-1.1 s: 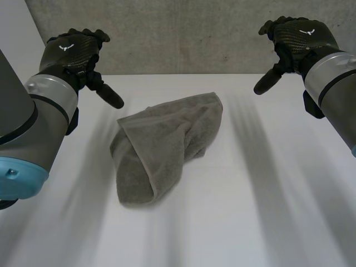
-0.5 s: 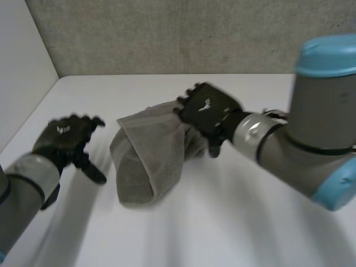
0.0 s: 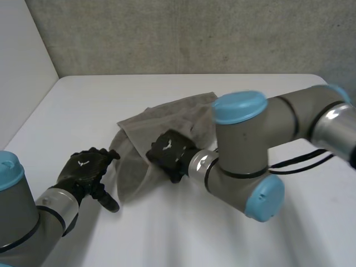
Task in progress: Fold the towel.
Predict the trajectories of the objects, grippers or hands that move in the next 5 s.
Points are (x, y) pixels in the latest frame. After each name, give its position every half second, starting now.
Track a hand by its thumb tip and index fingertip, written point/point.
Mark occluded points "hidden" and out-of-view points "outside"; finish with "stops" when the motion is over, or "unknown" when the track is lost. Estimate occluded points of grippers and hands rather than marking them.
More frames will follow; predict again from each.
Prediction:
gray towel: (163, 142) (163, 155) (163, 168) (163, 174) (166, 167) (179, 140) (186, 77) (179, 112) (183, 130) (190, 138) (190, 147)
left robot hand: (116, 209)/(118, 157) (109, 205)/(109, 153) (101, 200)/(99, 150) (99, 196)/(95, 146) (112, 200)/(110, 149) (157, 211)/(163, 156) outside (121, 144)/(124, 133) (125, 145)/(127, 134) (129, 146)/(130, 135) (123, 142)/(124, 131)
right robot hand: (174, 180)/(150, 159) (167, 181)/(134, 155) (160, 182)/(119, 151) (149, 170)/(124, 156) (176, 132)/(167, 122) (228, 119)/(222, 106) outside (228, 149)/(212, 126) (229, 140)/(218, 122) (230, 129)/(226, 118) (227, 135)/(224, 122)

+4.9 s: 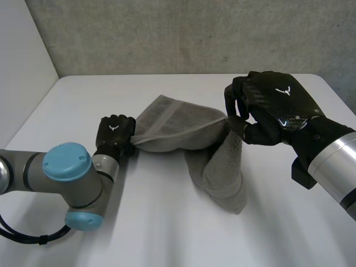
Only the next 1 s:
gray towel: (196, 145) (165, 156) (157, 161)
left robot hand: (132, 147)/(133, 136) (85, 125)/(87, 112) (74, 125)/(75, 112)
right robot hand: (230, 121)/(231, 114) (213, 194)/(195, 152) (230, 210)/(211, 163)

